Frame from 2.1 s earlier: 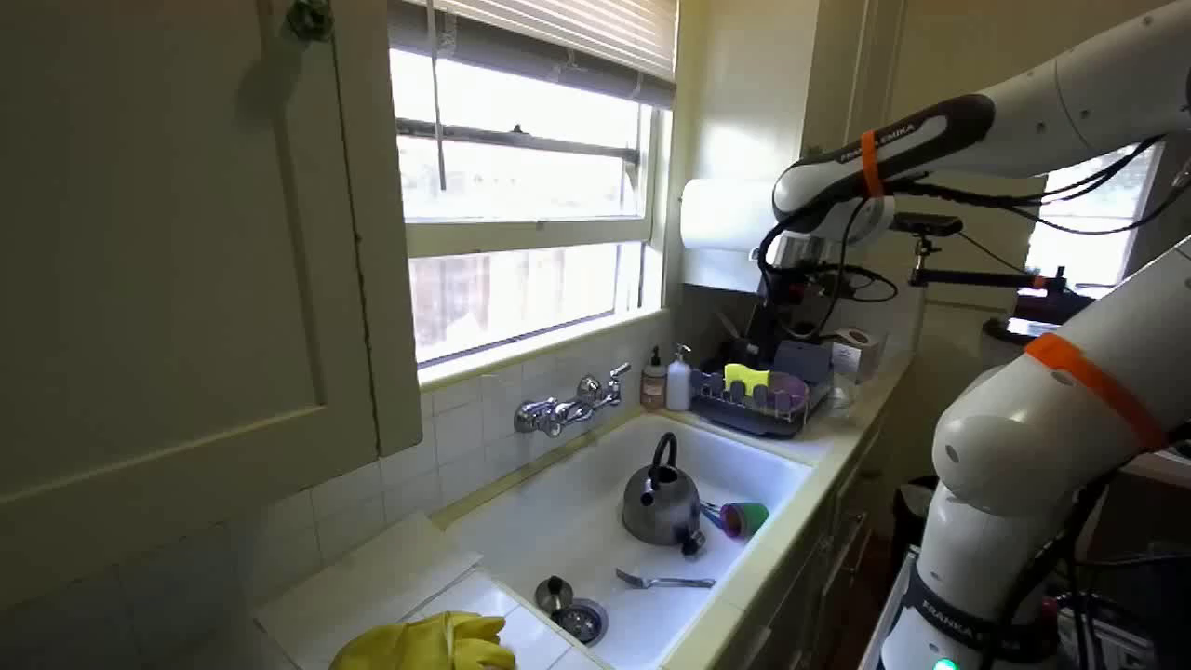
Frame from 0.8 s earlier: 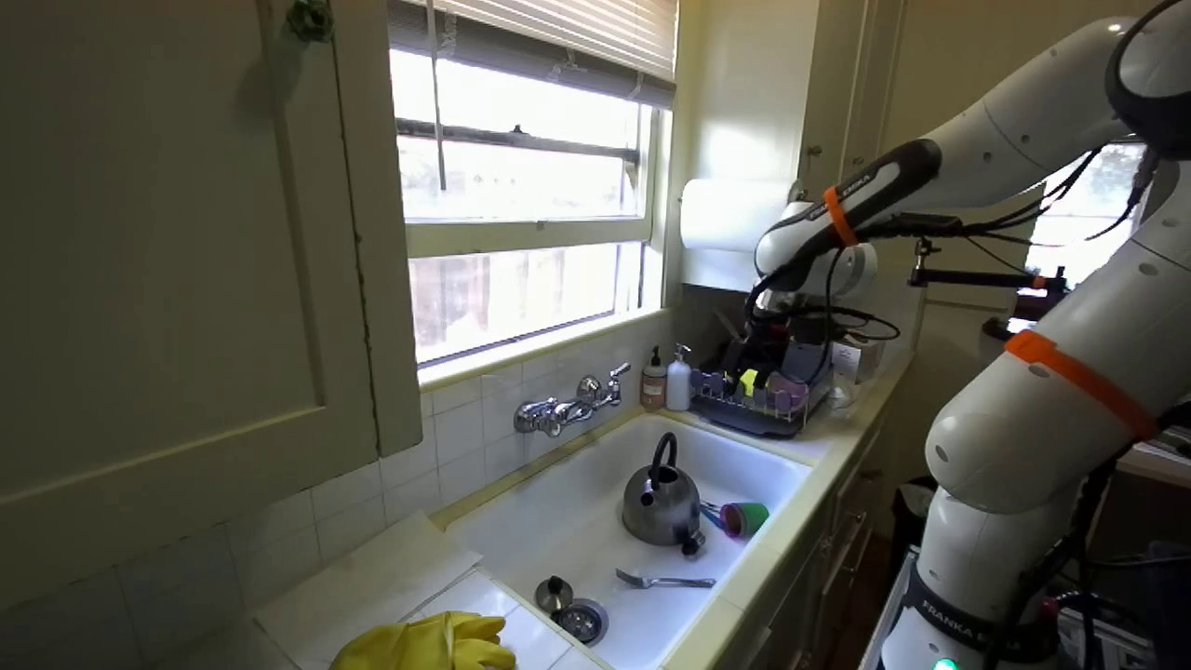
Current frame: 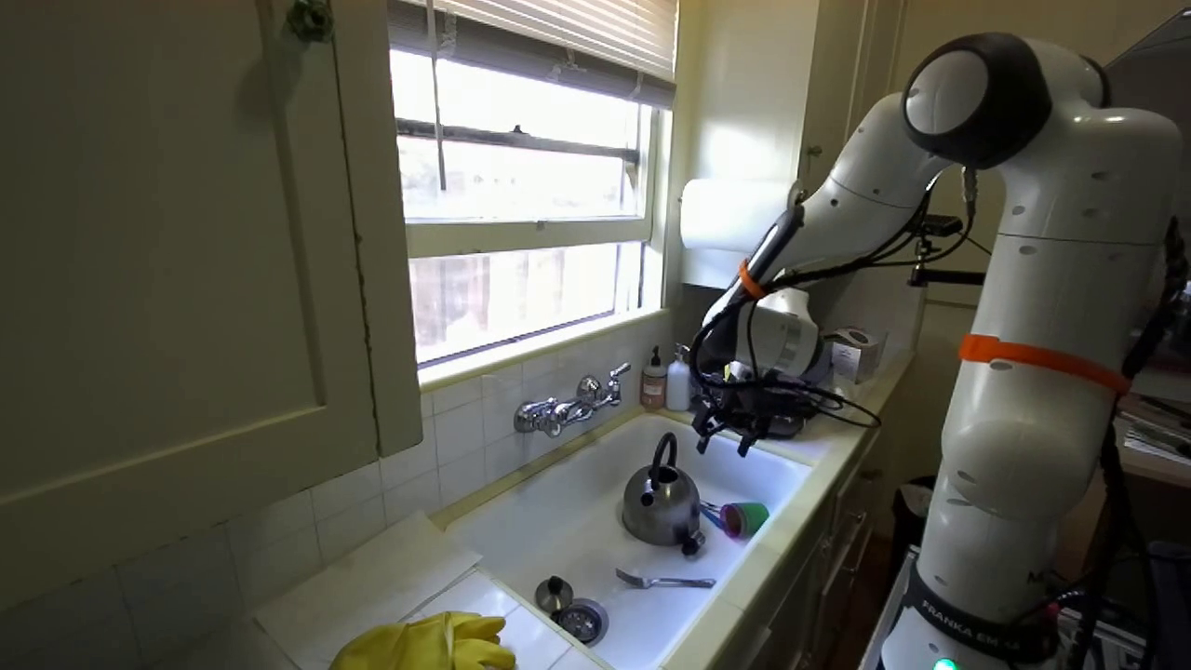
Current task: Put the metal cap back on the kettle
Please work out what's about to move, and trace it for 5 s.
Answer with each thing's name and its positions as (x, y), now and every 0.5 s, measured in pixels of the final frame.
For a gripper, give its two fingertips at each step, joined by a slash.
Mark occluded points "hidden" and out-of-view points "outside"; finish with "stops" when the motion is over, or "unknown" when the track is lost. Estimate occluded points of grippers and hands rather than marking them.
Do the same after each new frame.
small metal kettle cap: (692, 543) (692, 543) (692, 543) (692, 543) (692, 543) (692, 543) (692, 543) (694, 543) (693, 541) (679, 537) (651, 534)
gripper: (739, 455)/(702, 453) (732, 479)/(693, 475) (730, 511)/(692, 512) (730, 520)/(693, 523) (727, 527)/(690, 531) (713, 534)/(676, 539) (711, 539)/(676, 545) (702, 544)/(686, 547) (705, 546)/(690, 549) (688, 541)/(672, 543) (661, 545)/(645, 545)

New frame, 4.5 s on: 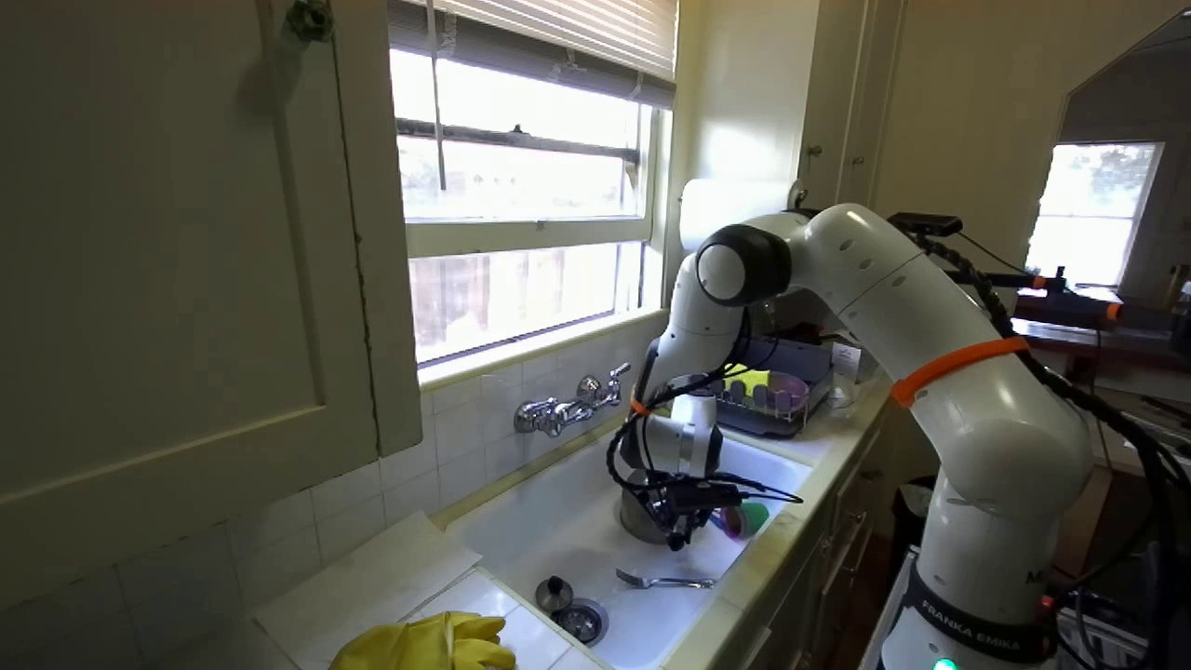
small metal kettle cap: (677, 536) (649, 533) (628, 521) (627, 506) (632, 498) (634, 492) stops
gripper: (686, 541)/(670, 543) (659, 545)/(643, 545) (635, 526)/(618, 522) (633, 514)/(617, 506) (644, 507)/(628, 499) stops

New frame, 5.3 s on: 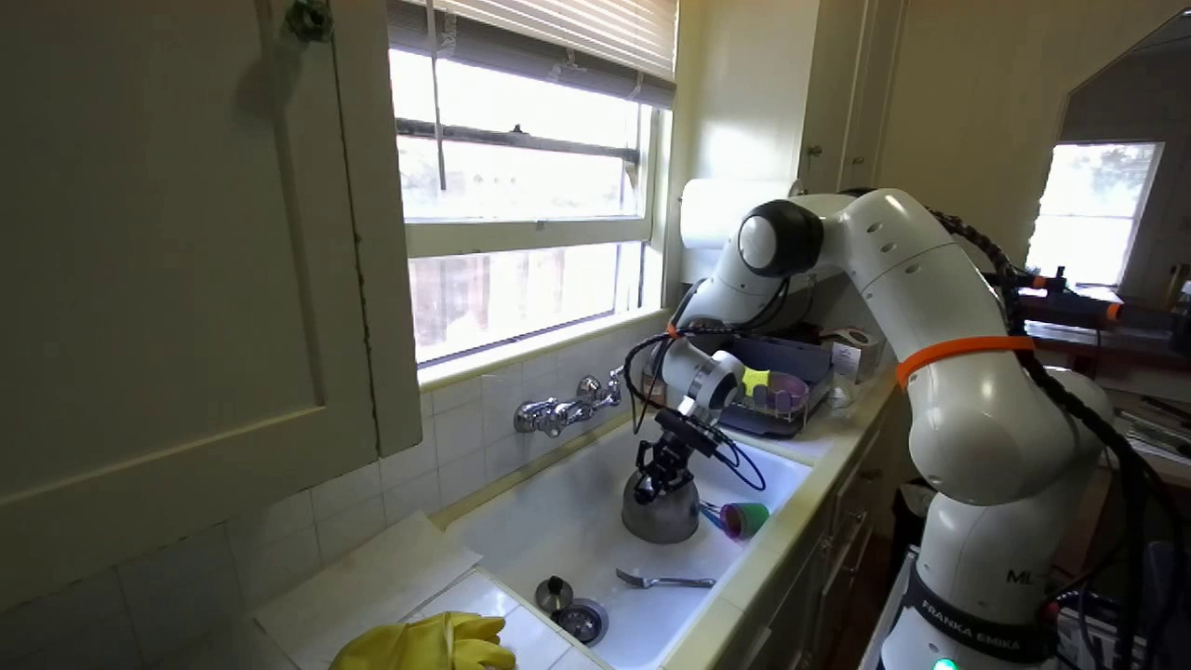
gripper: (652, 502)/(638, 492) (652, 501)/(638, 491) (652, 506)/(638, 496) (652, 506)/(638, 496) (654, 505)/(640, 495) (657, 501)/(643, 492) (658, 502)/(644, 492) (659, 502)/(644, 493) (661, 502)/(646, 492) (666, 505)/(647, 493) (684, 512)/(649, 494)

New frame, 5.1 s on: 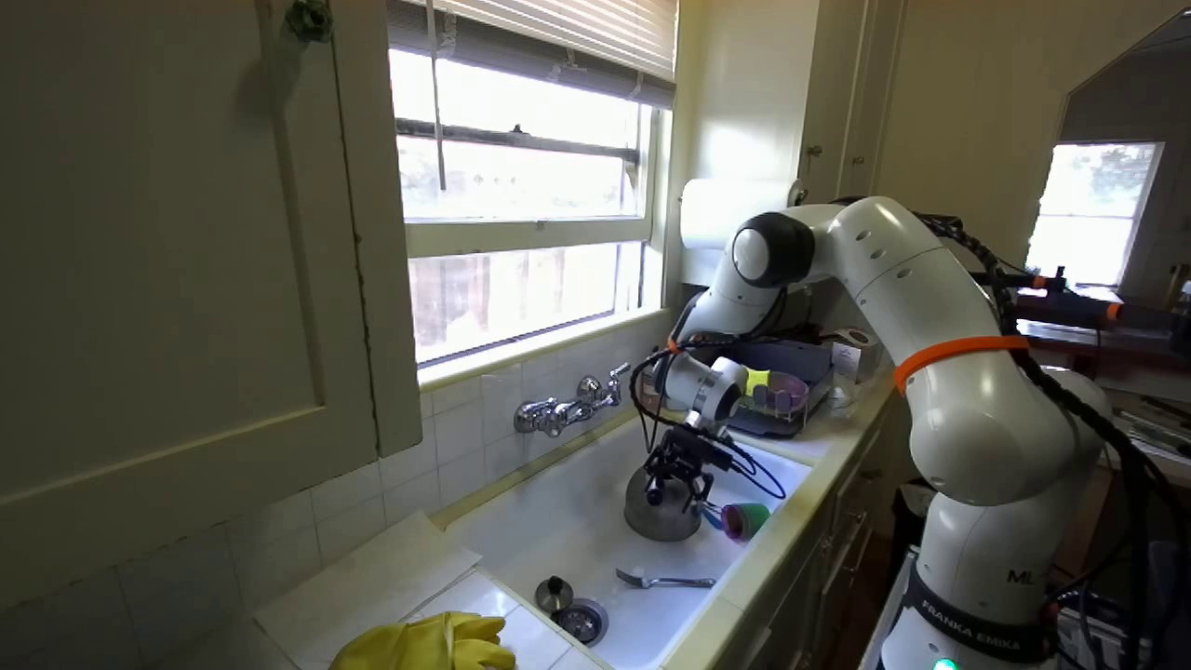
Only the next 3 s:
gripper: (683, 512)/(649, 493) (677, 509)/(642, 492) (681, 506)/(646, 489) (691, 500)/(655, 487) (705, 495)/(668, 489) (714, 491)/(681, 494) (724, 483)/(693, 493)

